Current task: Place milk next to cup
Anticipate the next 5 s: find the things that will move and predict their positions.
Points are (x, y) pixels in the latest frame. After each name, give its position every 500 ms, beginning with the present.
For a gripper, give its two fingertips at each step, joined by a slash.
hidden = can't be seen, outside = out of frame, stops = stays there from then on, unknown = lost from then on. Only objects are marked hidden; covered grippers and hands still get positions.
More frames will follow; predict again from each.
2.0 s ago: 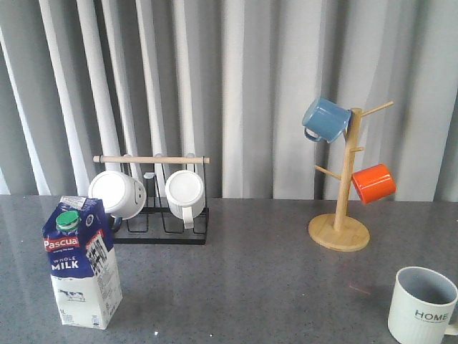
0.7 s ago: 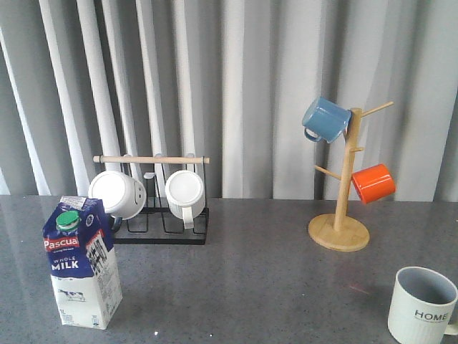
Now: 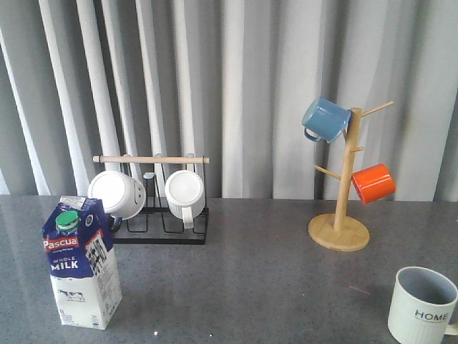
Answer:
white HOME mug: (424, 307) (424, 307) (424, 307) (424, 307) (424, 307) (424, 307) (422, 308) (421, 311) (402, 309) (311, 293) (275, 293)
robot's right gripper: outside outside outside outside outside outside outside outside (442, 304)/(443, 304) (335, 272)/(337, 272) (308, 286)/(311, 286)

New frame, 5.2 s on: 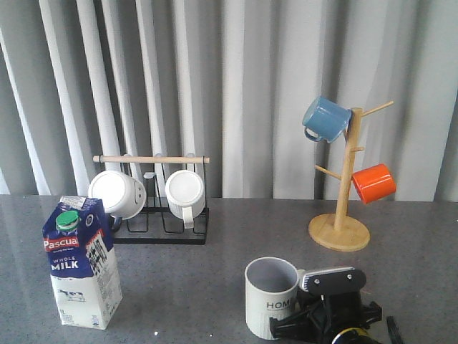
robot's left gripper: outside outside outside outside outside outside outside outside outside outside/(28, 165) (47, 202)/(92, 201)
robot's right gripper: (305, 294)/(312, 294) (325, 303)/(343, 300) (429, 239)/(454, 234) outside outside outside outside stops

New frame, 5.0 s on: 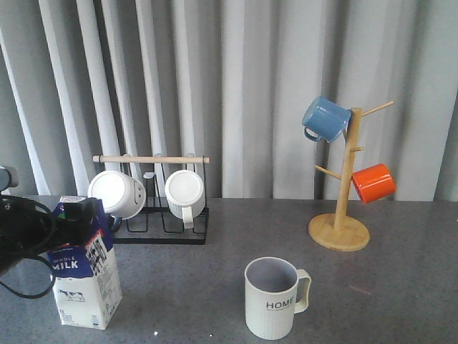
blue and white milk carton: (83, 262) (82, 262) (80, 260) (79, 233) (119, 207) (190, 243) (210, 268) (204, 270) (201, 272) (202, 273) (208, 276)
robot's left gripper: (47, 202)/(93, 201) (62, 227)/(103, 225) (74, 230)/(95, 229) (65, 194)/(87, 193) (94, 189)/(121, 186) (191, 209)/(217, 208) (193, 235)/(218, 233) (187, 240)/(211, 237) (191, 244)/(215, 242) (191, 244)/(215, 242) (198, 248)/(222, 246)

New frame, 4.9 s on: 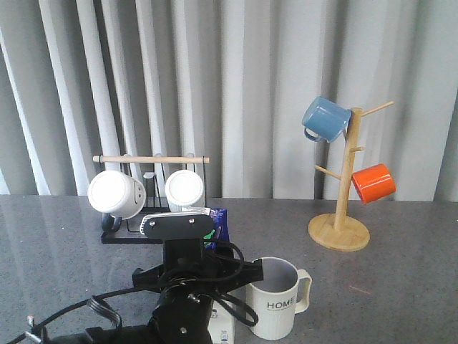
robot's left gripper: (197, 248)/(221, 246) (191, 249)/(229, 246) (188, 222)/(238, 216) (171, 96)/(172, 96) (180, 59)/(180, 59) (290, 146)/(290, 146) (107, 184)/(107, 184) outside outside outside outside

